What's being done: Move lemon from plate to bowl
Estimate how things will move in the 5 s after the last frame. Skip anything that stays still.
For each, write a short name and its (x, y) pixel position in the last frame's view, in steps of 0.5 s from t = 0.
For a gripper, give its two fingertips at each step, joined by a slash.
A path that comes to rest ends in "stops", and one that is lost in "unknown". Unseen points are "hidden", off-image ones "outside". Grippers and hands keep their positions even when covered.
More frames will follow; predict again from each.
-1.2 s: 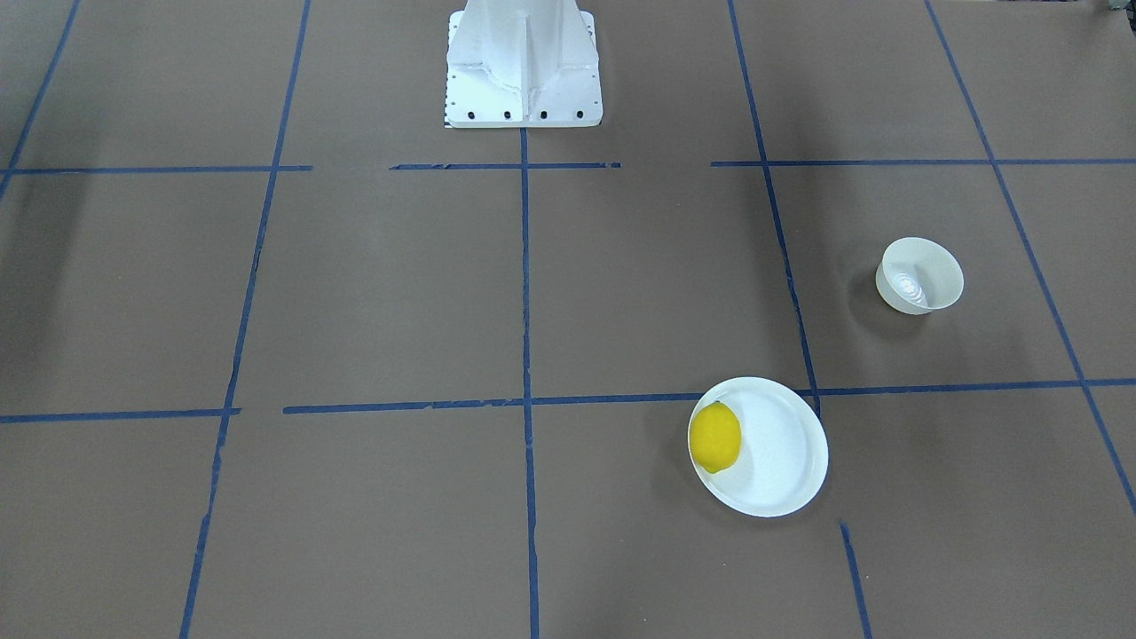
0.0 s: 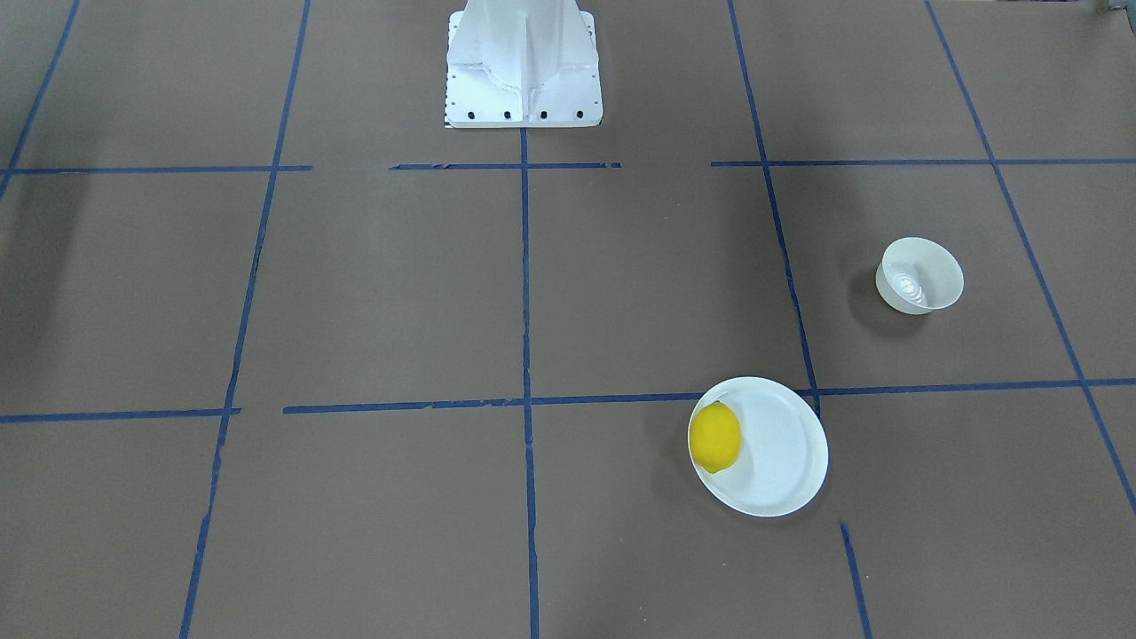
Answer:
yellow lemon: (715, 437) (715, 437) (715, 437) (715, 437) (718, 439) (726, 444) (733, 449) (828, 395) (910, 339) (950, 284) (955, 267)
robot's left gripper: outside (1092, 296)/(1014, 276) (883, 375)/(810, 367) (794, 418)/(725, 419) (756, 439)/(691, 442) (745, 441)/(683, 443) (745, 444)/(699, 446) (838, 421)/(789, 420) (936, 326)/(887, 321) (973, 274)/(927, 270) (970, 278)/(928, 277)

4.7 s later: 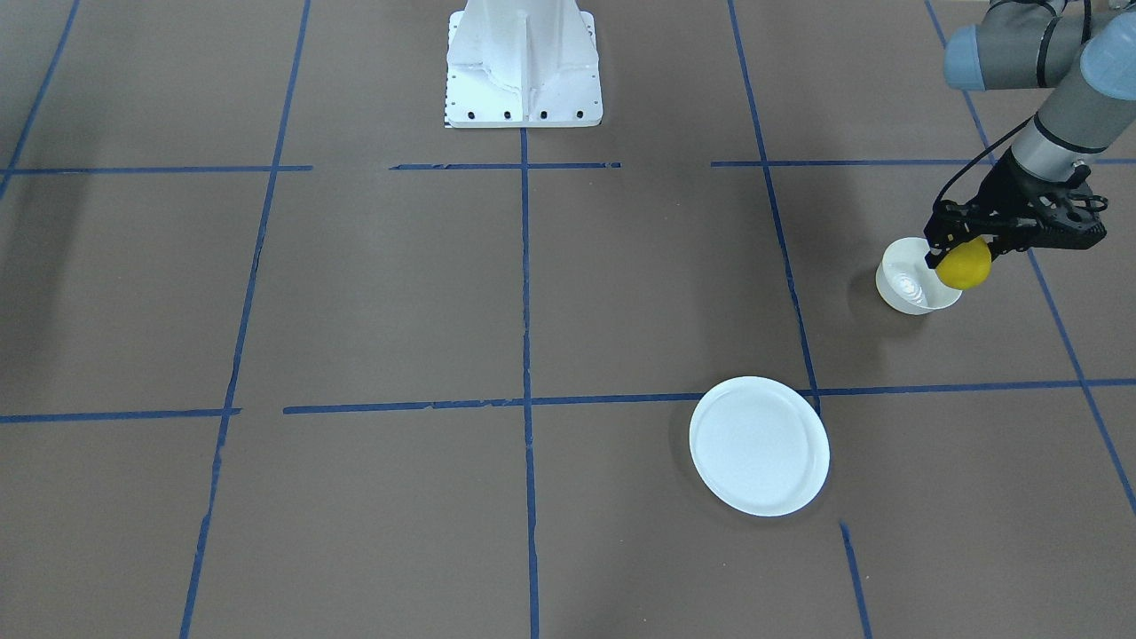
yellow lemon: (964, 264) (951, 269) (938, 274) (918, 279) stops
robot's left gripper: (973, 270)/(929, 267) (963, 281)/(922, 280) (947, 279)/(907, 276) (959, 273)/(902, 270) (976, 247)/(919, 238) outside/(1066, 216) outside outside stops

